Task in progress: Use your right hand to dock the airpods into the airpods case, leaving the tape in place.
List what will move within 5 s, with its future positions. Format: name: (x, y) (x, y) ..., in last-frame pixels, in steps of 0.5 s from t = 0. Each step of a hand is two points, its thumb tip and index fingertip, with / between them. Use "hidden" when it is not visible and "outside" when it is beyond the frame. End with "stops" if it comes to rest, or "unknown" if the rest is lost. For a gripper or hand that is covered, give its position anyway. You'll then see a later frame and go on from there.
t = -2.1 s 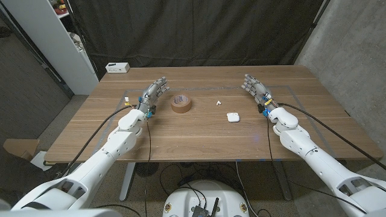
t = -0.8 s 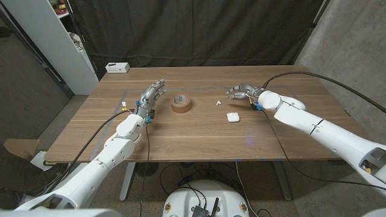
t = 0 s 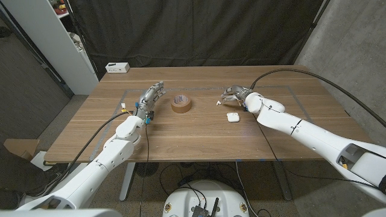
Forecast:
white earbud: (218, 103) (218, 103) (218, 103) (218, 103) (218, 103) (219, 103) (221, 104) (222, 105) (225, 107) (229, 112) (230, 114)
right robot hand: (223, 100)/(221, 96) (221, 102)/(220, 99) (220, 103)/(220, 100) (219, 104)/(220, 101) (219, 104)/(219, 101) (220, 104)/(219, 101) (221, 105)/(221, 102) (223, 106)/(222, 102) (226, 108)/(225, 104) (230, 111)/(230, 108) (232, 113)/(231, 110)

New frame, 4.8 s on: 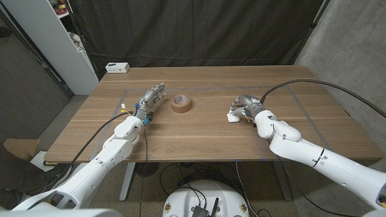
white earbud: (230, 113) (230, 115) (230, 117) (230, 118) (230, 119) (229, 119) (230, 120) (230, 121) (230, 120) (227, 121) (226, 122)
robot's right hand: (230, 109) (231, 112) (230, 112) (230, 115) (230, 117) (229, 116) (230, 117) (230, 118) (230, 116) (229, 116) (236, 117)

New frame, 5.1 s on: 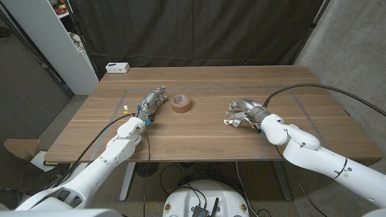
right robot hand: (229, 118)/(227, 114) (227, 119)/(226, 115) (225, 121)/(226, 118) (225, 122)/(226, 119) (224, 123)/(226, 120) (224, 124)/(225, 120) stops

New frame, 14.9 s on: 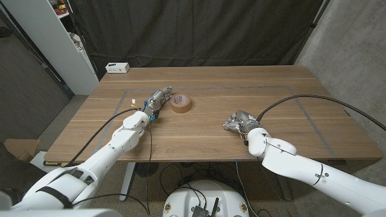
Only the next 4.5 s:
right robot hand: (226, 128)/(225, 124) (227, 125)/(226, 121) (230, 125)/(229, 121) (232, 126)/(233, 121) stops

